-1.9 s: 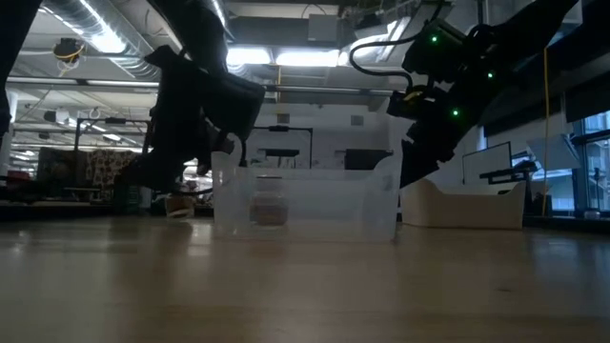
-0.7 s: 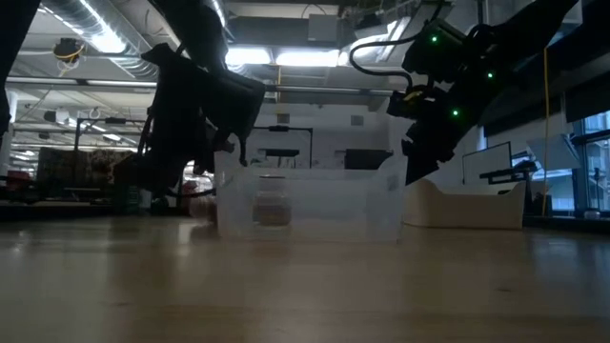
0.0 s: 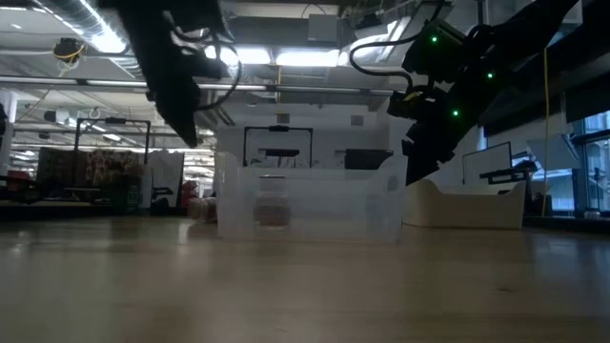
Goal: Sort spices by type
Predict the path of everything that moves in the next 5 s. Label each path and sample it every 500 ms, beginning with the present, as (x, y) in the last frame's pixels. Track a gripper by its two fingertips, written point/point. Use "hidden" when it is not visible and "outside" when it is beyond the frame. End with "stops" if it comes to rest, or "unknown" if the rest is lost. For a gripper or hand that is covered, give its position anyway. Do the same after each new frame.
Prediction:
glass jar of orange-brown spice: (203, 210) (203, 210) (209, 210) (207, 210) (209, 210) (217, 210) (221, 210) stops
robot's left gripper: (192, 142)/(196, 147) (195, 174)/(204, 171) (205, 184)/(213, 181) (204, 196)/(210, 197) (203, 217)/(210, 220) (214, 201)/(222, 202) (224, 189)/(232, 190) (244, 170)/(245, 170) (225, 179)/(237, 179) (215, 196)/(233, 196) (213, 213)/(229, 216)

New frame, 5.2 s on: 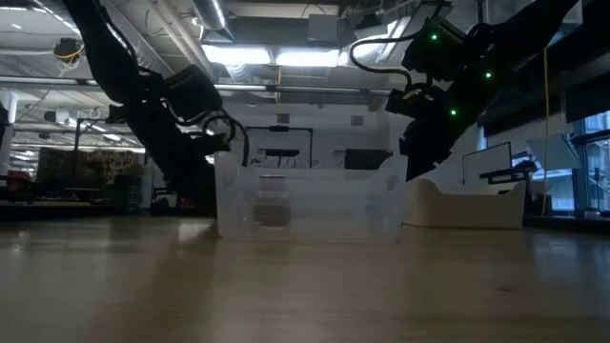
glass jar of orange-brown spice: (222, 210) hidden hidden hidden hidden hidden hidden hidden hidden (213, 192) (235, 171)
robot's left gripper: (215, 214)/(225, 222) (219, 213)/(222, 220) (225, 213)/(226, 216) (225, 210)/(225, 210) (229, 176)/(230, 177) (227, 176)/(239, 171) (235, 191)/(255, 182) (232, 188)/(254, 181) (217, 224)/(242, 222) (221, 222)/(232, 223) (247, 143)/(255, 137)

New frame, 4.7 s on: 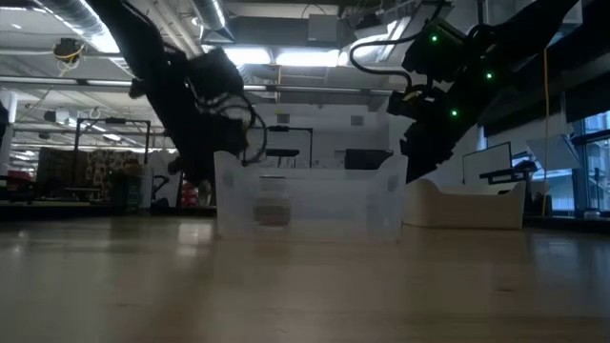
glass jar of orange-brown spice: (213, 192) (249, 156) (285, 120) (314, 95) (318, 114) (322, 133) (324, 138) (325, 138) (324, 136) (338, 148) (356, 169)
robot's left gripper: (227, 203)/(237, 203) (265, 106)/(272, 96) (314, 79)/(319, 66) (338, 103)/(344, 93) (343, 127)/(350, 122) (343, 132)/(350, 128) (340, 141)/(347, 137) (341, 140)/(347, 137) (341, 140)/(347, 135) (365, 139)/(373, 135) (373, 182)/(382, 183)
robot's right gripper: (387, 190)/(394, 185) (386, 165)/(390, 170) (374, 94)/(366, 115) (362, 108)/(357, 121) (361, 140)/(356, 147) (349, 133)/(349, 133) (339, 118)/(339, 118) (344, 120)/(344, 121) (333, 109)/(333, 109) (362, 108)/(361, 109) (378, 119)/(378, 119)

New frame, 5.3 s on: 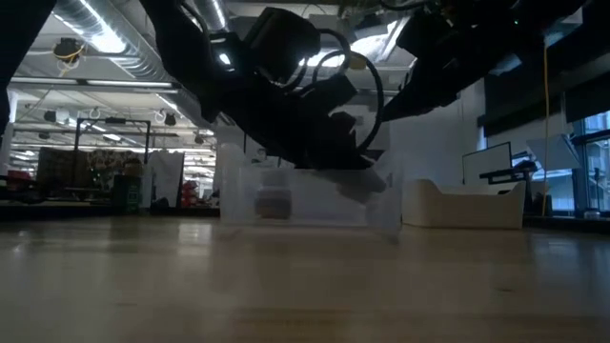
translucent plastic bin: (311, 193) (311, 187) (311, 188) (301, 200) stops
glass jar of orange-brown spice: (359, 182) (359, 185) (359, 185) (354, 195) (352, 196) (351, 197) (350, 197) (346, 203) stops
robot's left gripper: (371, 191)/(381, 194) (372, 193)/(382, 195) (371, 193)/(381, 196) (369, 200)/(379, 202) (367, 200)/(377, 203) (367, 200)/(377, 203) (366, 201)/(375, 204) (360, 204)/(375, 208) (349, 165)/(362, 162) (301, 113)/(307, 103) (254, 109)/(262, 110)
robot's right gripper: (378, 119)/(378, 119) (379, 119)/(379, 119) (367, 155)/(366, 156) (359, 173)/(358, 173) (356, 171)/(355, 172) (353, 174)/(353, 175) (354, 175)/(353, 175) (354, 175)/(353, 176) (351, 155)/(350, 156) (351, 106)/(351, 107) (351, 102)/(351, 103)

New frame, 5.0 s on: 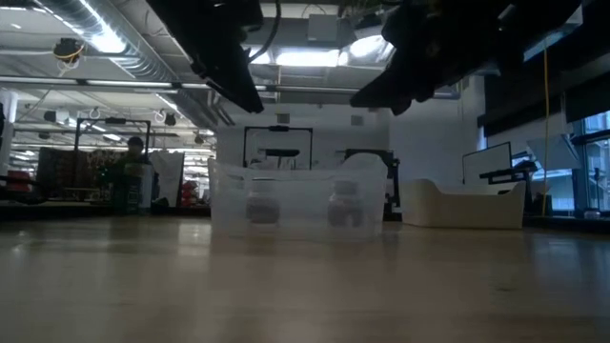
dark green spice tin: (126, 194) (126, 194) (126, 194) (126, 194) (126, 194) (126, 194) (130, 194) (148, 192) (203, 161) (256, 139) (292, 134)
robot's left gripper: (254, 109)/(262, 110) (237, 129)/(249, 135) (176, 148)/(195, 157) (143, 156)/(165, 167) (124, 166)/(145, 180) (123, 175)/(143, 190) (127, 184)/(141, 195) (143, 186)/(150, 192) (194, 150)/(202, 153) (275, 117)/(281, 115) (297, 114)/(301, 115)
robot's right gripper: (351, 102)/(351, 103) (352, 121)/(352, 121) (360, 147)/(360, 146) (360, 154)/(360, 154) stops

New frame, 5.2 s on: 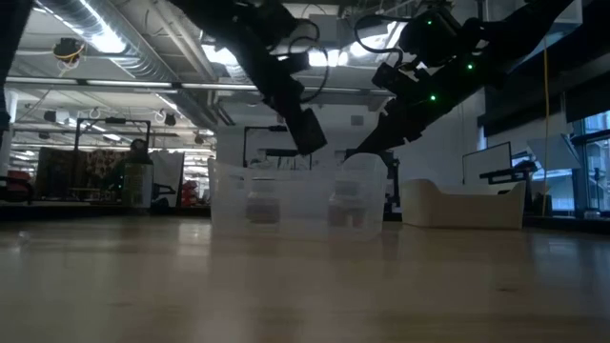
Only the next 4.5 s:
dark green spice tin: (306, 131) (301, 160) (288, 183) hidden hidden hidden hidden hidden hidden hidden
robot's left gripper: (302, 125)/(306, 127) (298, 162)/(300, 165) (291, 189)/(293, 193) (291, 189)/(294, 194) (288, 148)/(292, 154) (264, 89)/(267, 89) (230, 65)/(231, 58) (181, 59)/(174, 46) (57, 43)/(40, 18) (54, 21)/outside
robot's right gripper: (358, 154)/(358, 154) (358, 155)/(358, 154) (358, 155)/(358, 154) (358, 155)/(358, 154) (356, 154)/(357, 154) (357, 155)/(357, 154) (357, 155)/(357, 155) (362, 158)/(362, 158) (341, 108)/(341, 108) (335, 94)/(335, 94)

